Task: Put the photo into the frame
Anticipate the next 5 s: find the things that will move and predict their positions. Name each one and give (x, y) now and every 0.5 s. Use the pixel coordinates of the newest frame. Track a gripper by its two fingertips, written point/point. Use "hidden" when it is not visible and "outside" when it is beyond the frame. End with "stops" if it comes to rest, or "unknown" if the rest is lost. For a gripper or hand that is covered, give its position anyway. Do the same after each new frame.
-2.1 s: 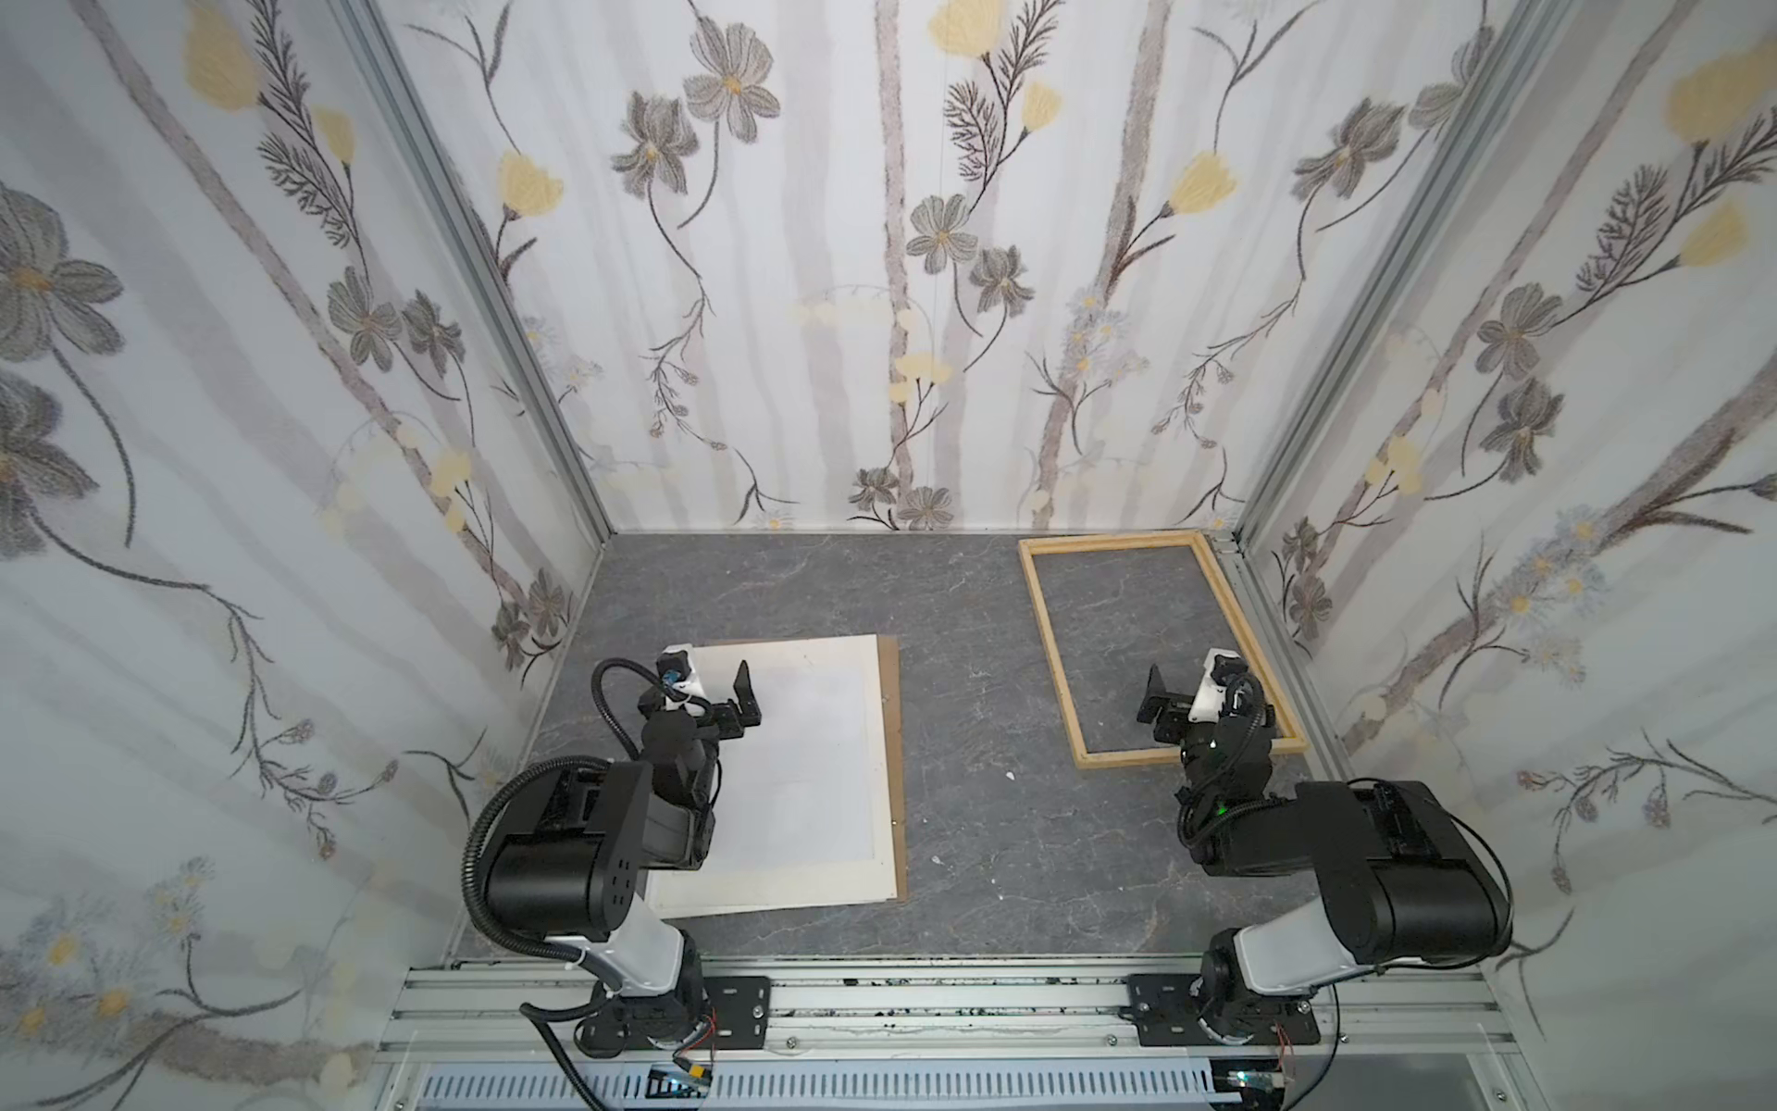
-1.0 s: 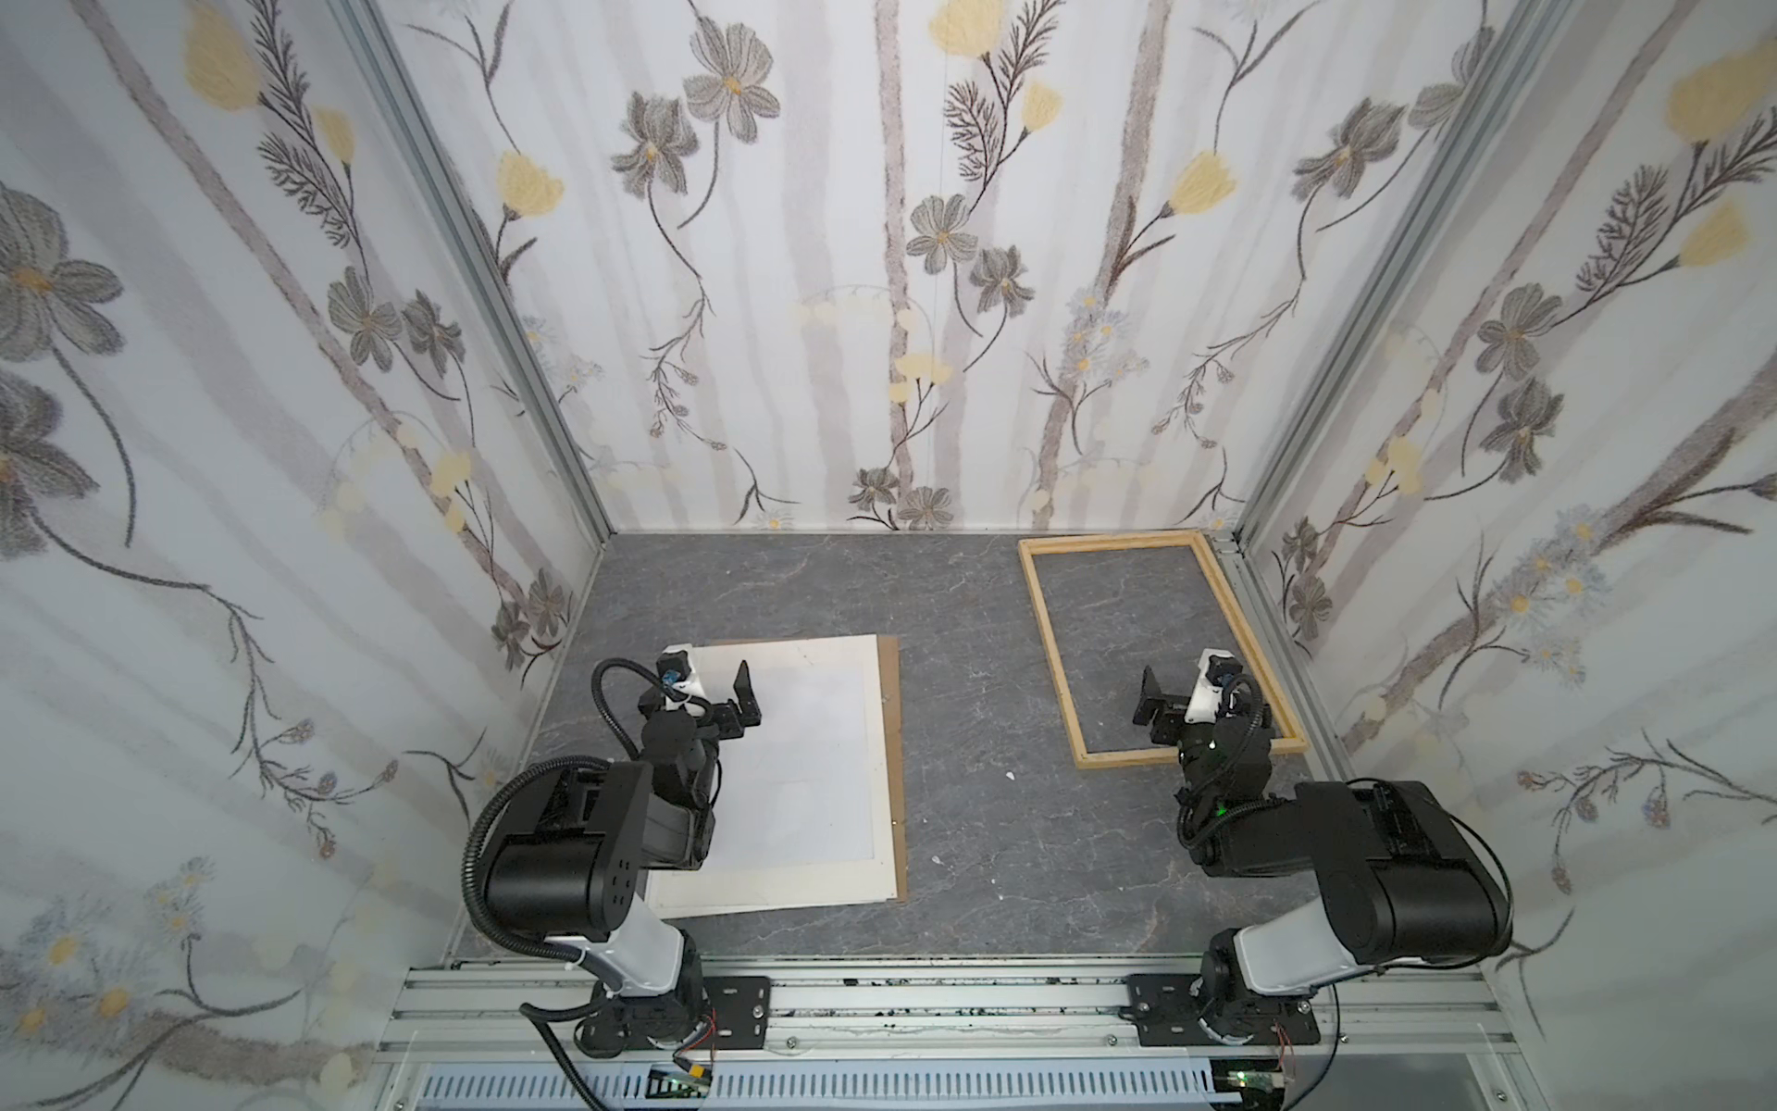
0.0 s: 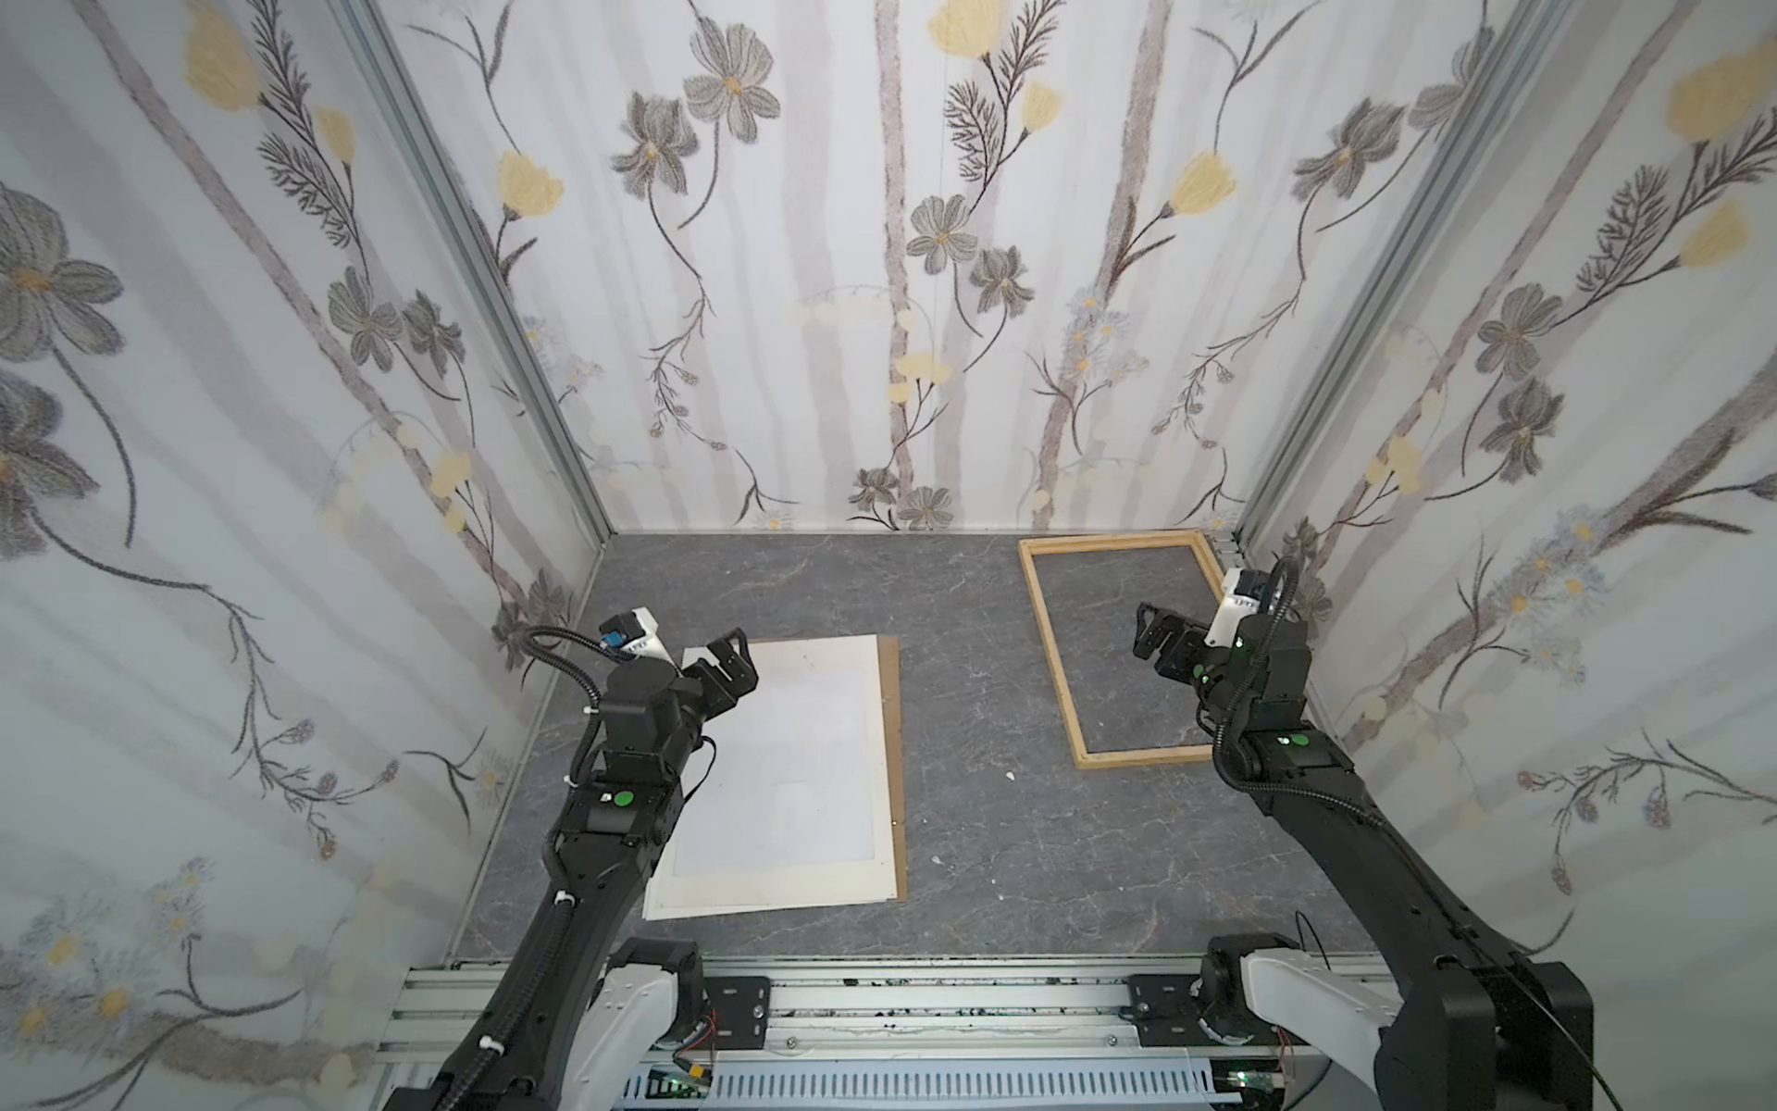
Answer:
wooden picture frame: (1147, 644) (1147, 644) (1147, 644) (1147, 644) (1124, 653) (1066, 653) (1059, 683) (1052, 697) stops
robot's left gripper: (679, 667)/(738, 634) (694, 709)/(756, 684) (720, 711)/(782, 694) (714, 721)/(777, 699) (706, 732)/(769, 704) (695, 725)/(757, 690) (691, 721)/(751, 684) (691, 726)/(750, 687) (684, 716)/(737, 672) (693, 730)/(742, 686) (693, 727)/(740, 684)
robot's right gripper: (1143, 607)/(1206, 628) (1097, 637)/(1155, 647) (1061, 683)/(1103, 685) (1050, 699)/(1079, 698) (1023, 710)/(1038, 709) (984, 729)/(994, 728) (963, 755)/(972, 755) (937, 762)/(977, 764) (865, 743)/(914, 738) stops

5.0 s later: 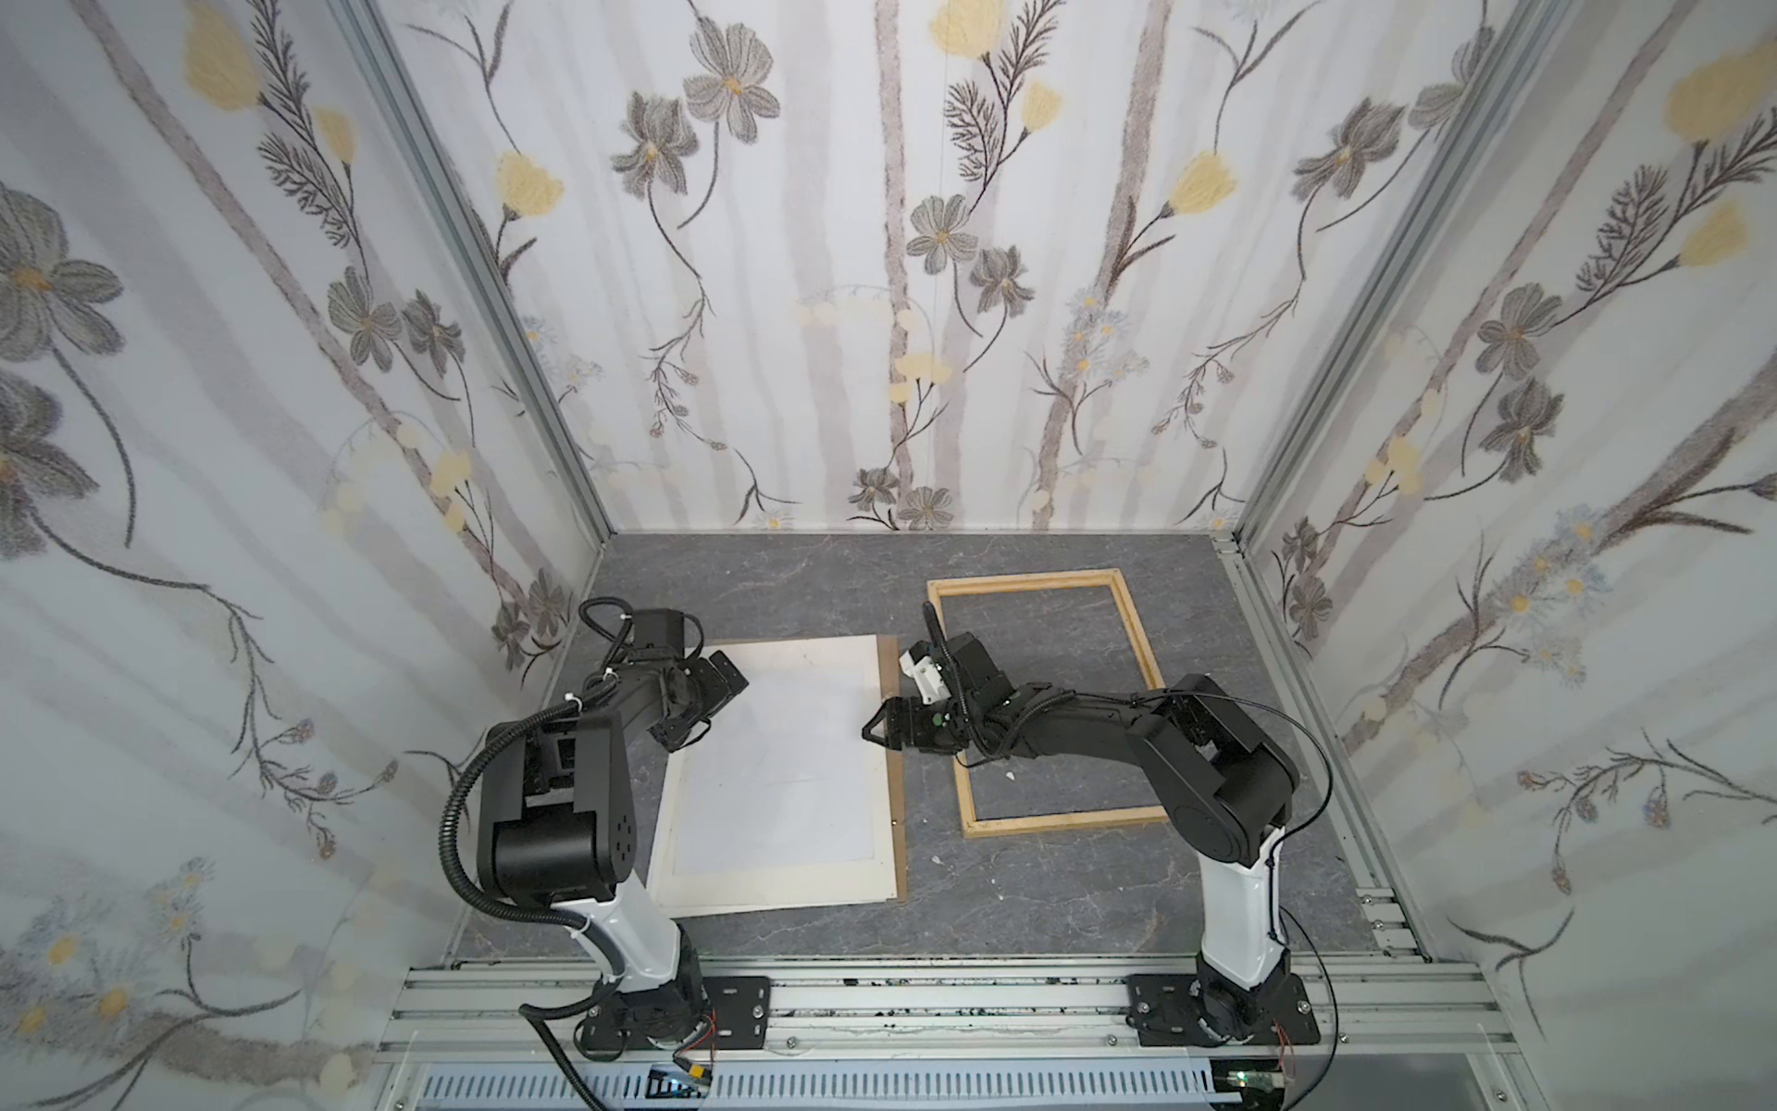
robot's right gripper: (864, 733)/(901, 737) (864, 730)/(900, 736) (854, 714)/(886, 720) (870, 719)/(907, 728) (875, 716)/(913, 726) (870, 718)/(906, 728) (866, 711)/(902, 722) (859, 710)/(892, 719) (835, 717)/(849, 724) (855, 725)/(874, 729) (861, 719)/(863, 719)

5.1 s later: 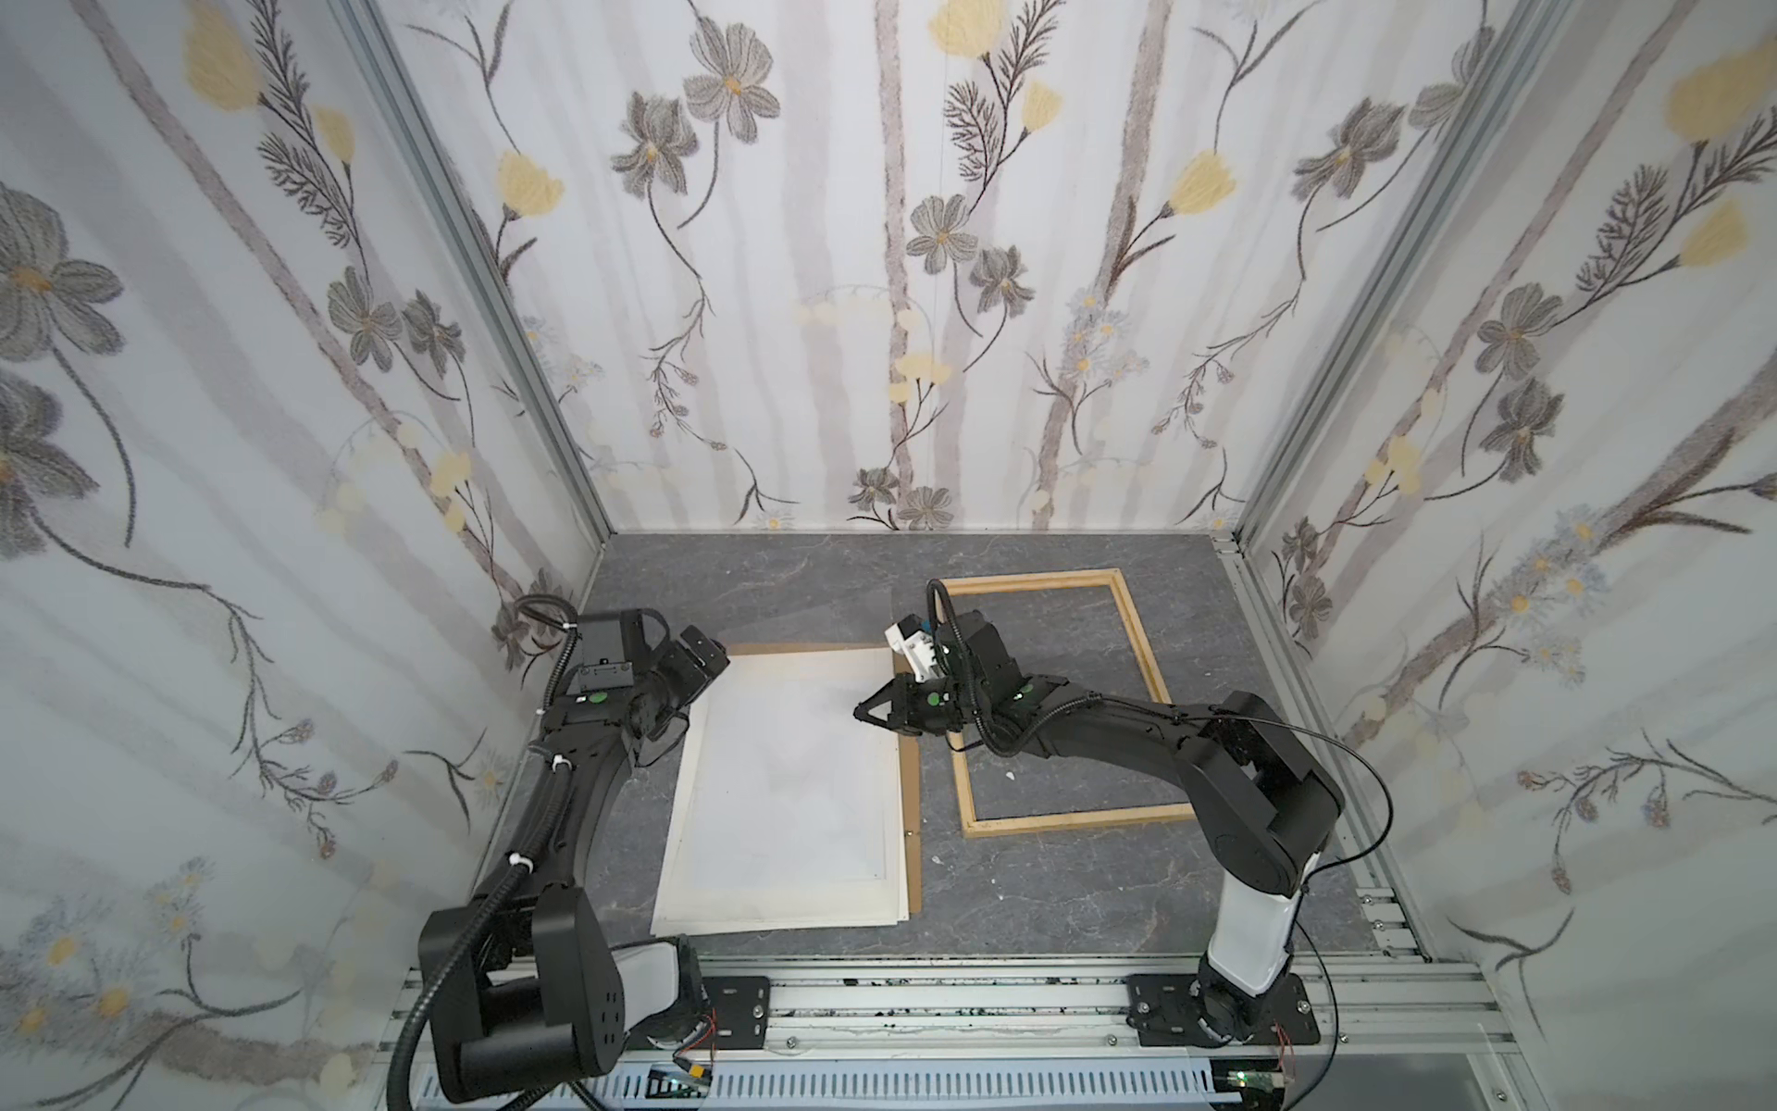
clear plastic sheet: (788, 767) (800, 675) (877, 604) (921, 603) (926, 615) (929, 623) (928, 635) (935, 649) (981, 658) (1004, 669) (1024, 676)
robot's left gripper: (675, 696)/(721, 647) (634, 622)/(693, 578) (683, 599)/(732, 572) (752, 605)/(781, 590) (802, 625)/(810, 621) (810, 626)/(811, 626) (802, 610)/(803, 610) (816, 613)/(817, 612) (866, 651)/(867, 650) (888, 664)/(889, 663) (928, 654)/(928, 653)
robot's right gripper: (857, 711)/(859, 712) (877, 630)/(877, 630) (993, 576)/(993, 575) (1024, 586)/(1024, 585) (1024, 590)/(1024, 590) (1031, 583)/(1031, 584) (1033, 622)/(1035, 626) (1050, 613)/(1050, 613) (1059, 601)/(1060, 602) (1083, 590)/(1084, 591) (1095, 587)/(1096, 588)

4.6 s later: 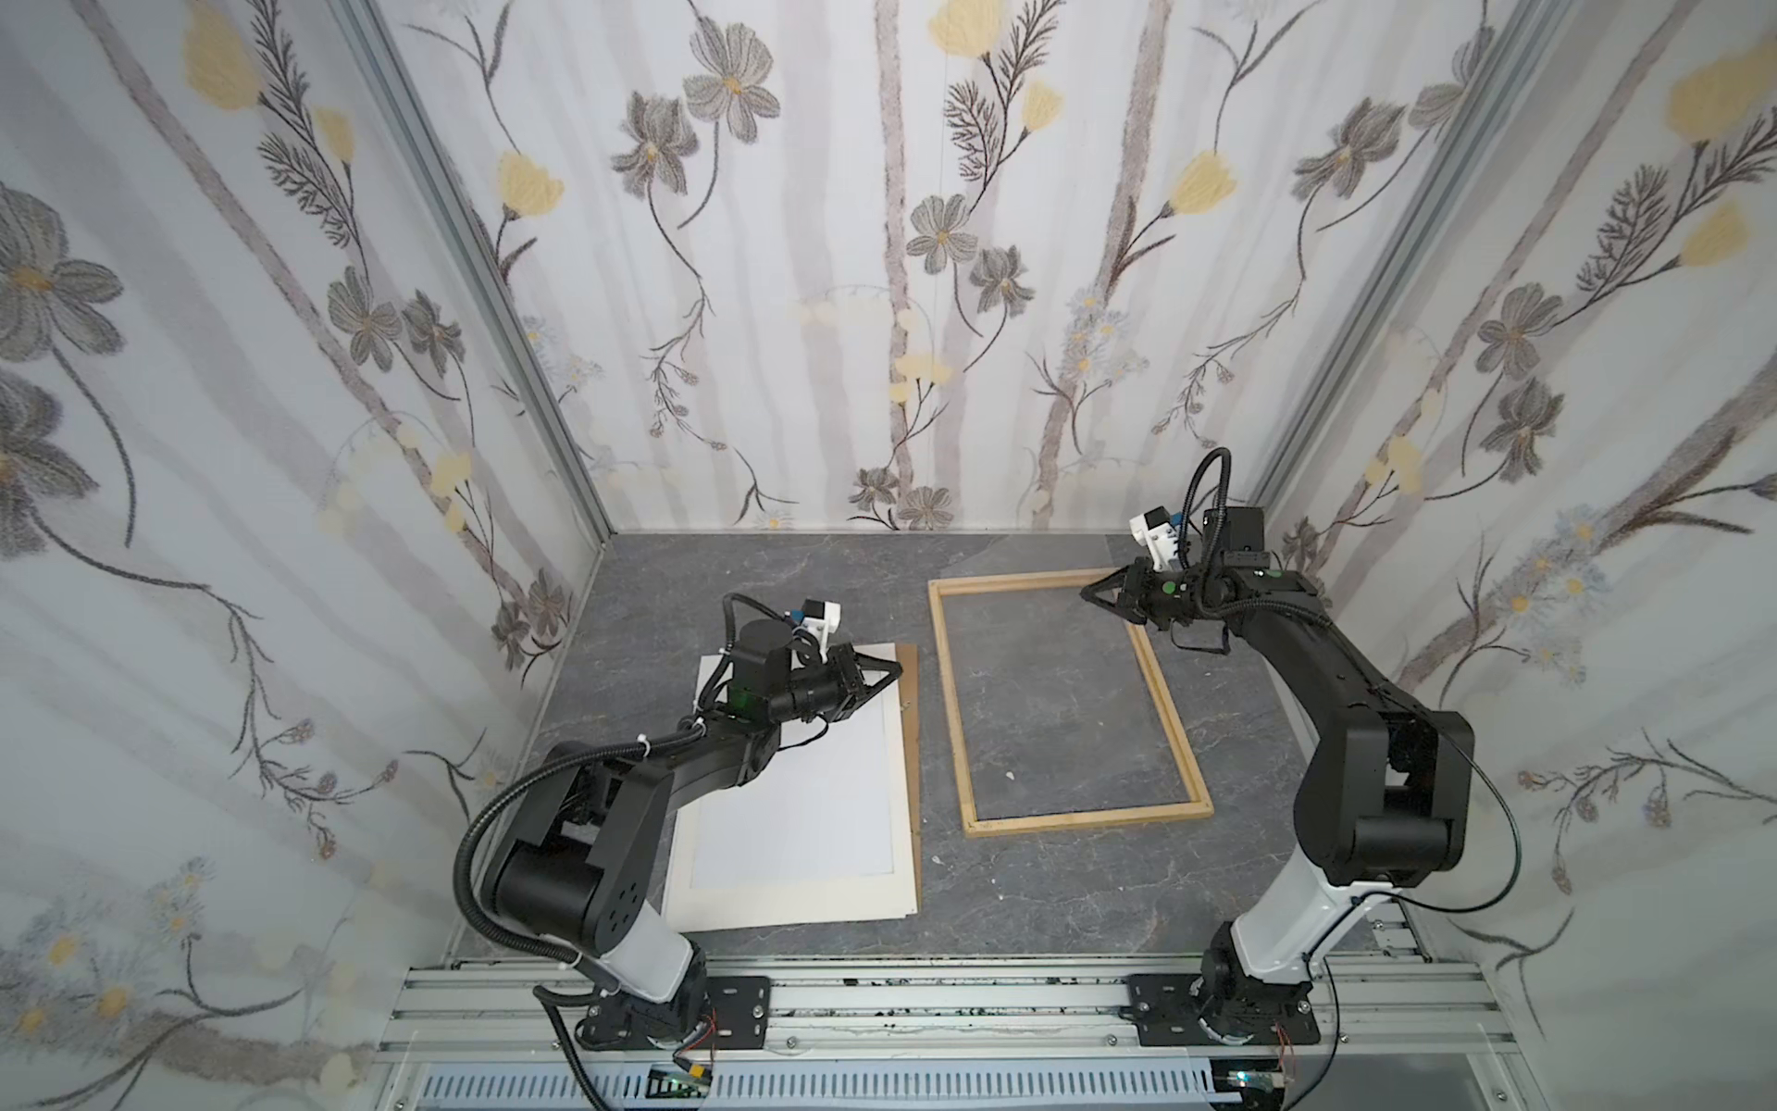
robot's left gripper: (899, 667)/(900, 665) (930, 644)/(931, 643) (931, 646)/(932, 645) (920, 668)/(940, 650) (908, 677)/(932, 660) (864, 639)/(890, 620) (820, 653)/(845, 633) (814, 670)/(839, 649) stops
robot's right gripper: (1086, 591)/(1087, 592) (1100, 587)/(1102, 587) (1115, 606)/(1117, 606) (1108, 624)/(1110, 624) (1095, 611)/(1096, 611) (1089, 564)/(1090, 565) (1066, 545)/(1066, 546) (1059, 589)/(1060, 590) (1081, 603)/(1082, 605) (1094, 615)/(1096, 616) (1092, 624)/(1094, 625)

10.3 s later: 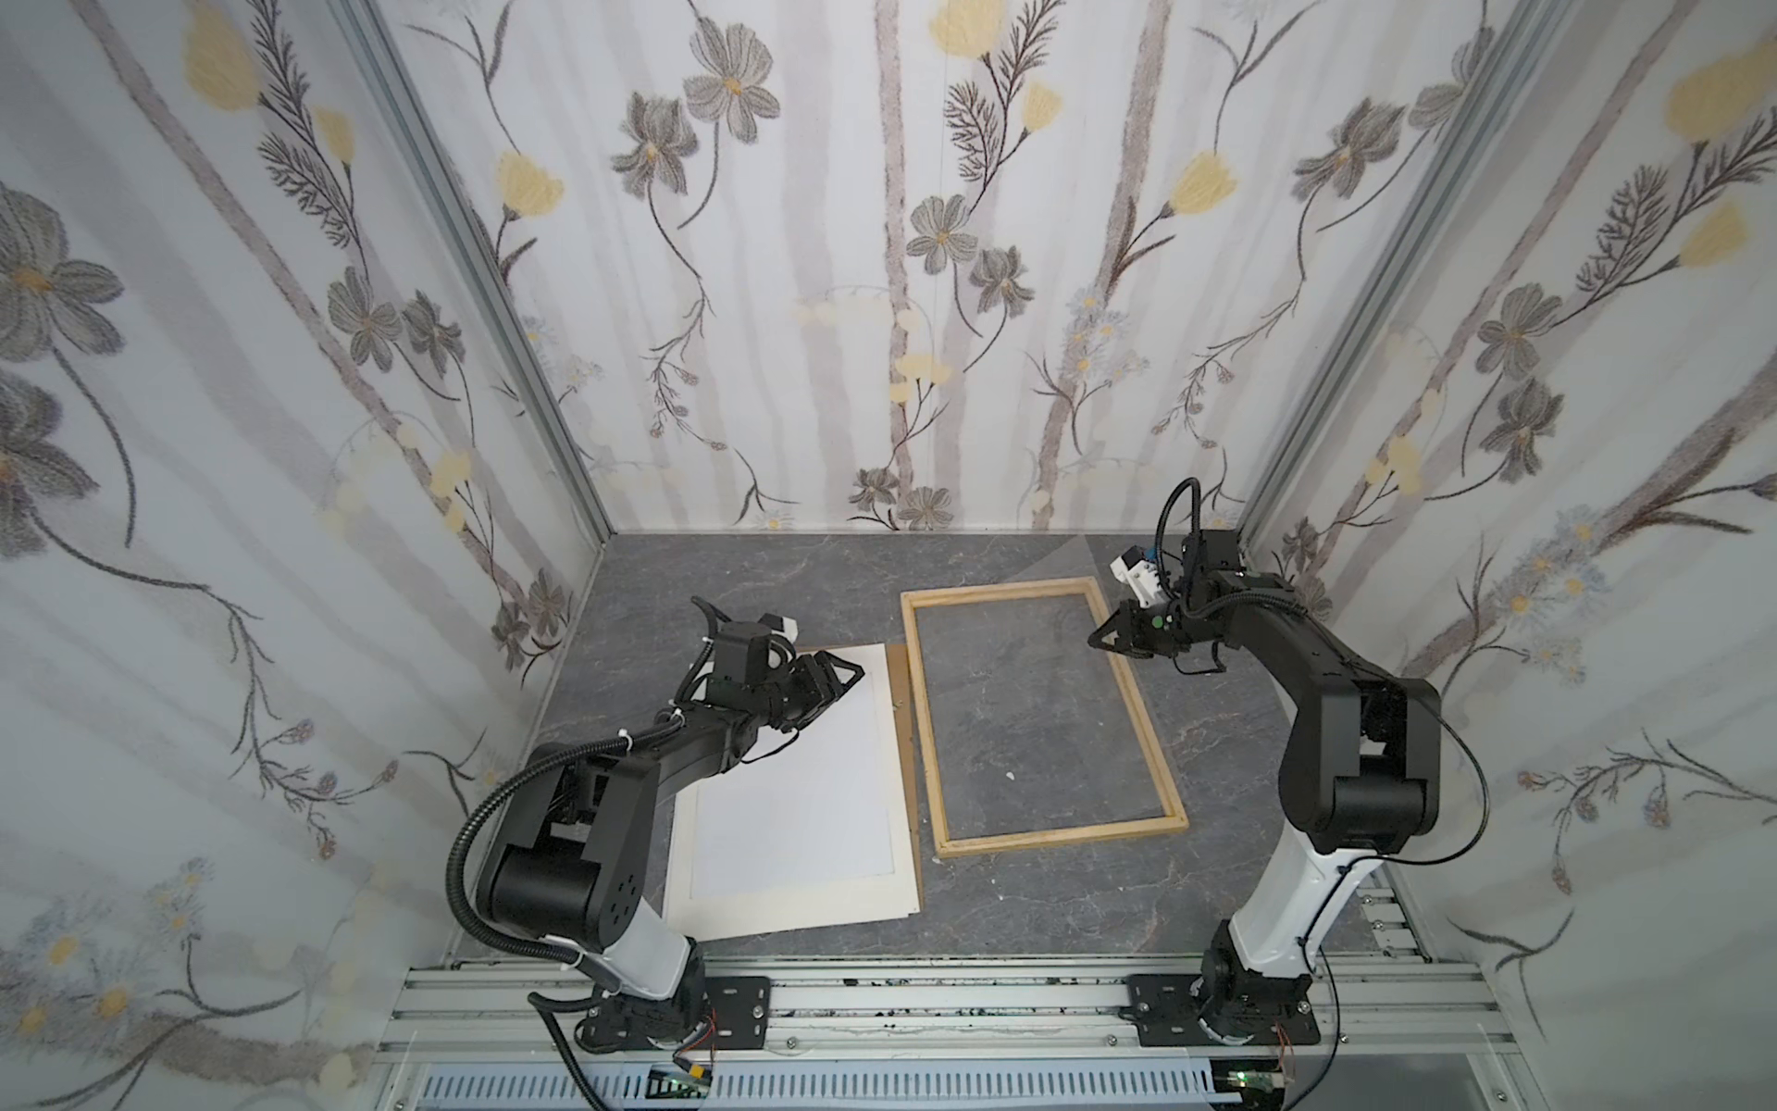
robot's left gripper: (838, 690)/(862, 669) (890, 668)/(915, 651) (893, 670)/(912, 659) (889, 665)/(911, 652) (873, 650)/(896, 635) (872, 661)/(893, 646) (879, 675)/(900, 658) (884, 684)/(905, 667) (885, 681)/(908, 662) (857, 652)/(883, 629) (840, 651)/(865, 627)
robot's right gripper: (1092, 641)/(1094, 641) (1089, 669)/(1091, 669) (1082, 653)/(1083, 653) (1074, 638)/(1075, 638) (1074, 625)/(1075, 625) (1072, 631)/(1072, 631) (1076, 644)/(1076, 645) (1079, 643)/(1079, 644) (1083, 623)/(1083, 624) (1078, 625)/(1077, 626) (1088, 602)/(1087, 603)

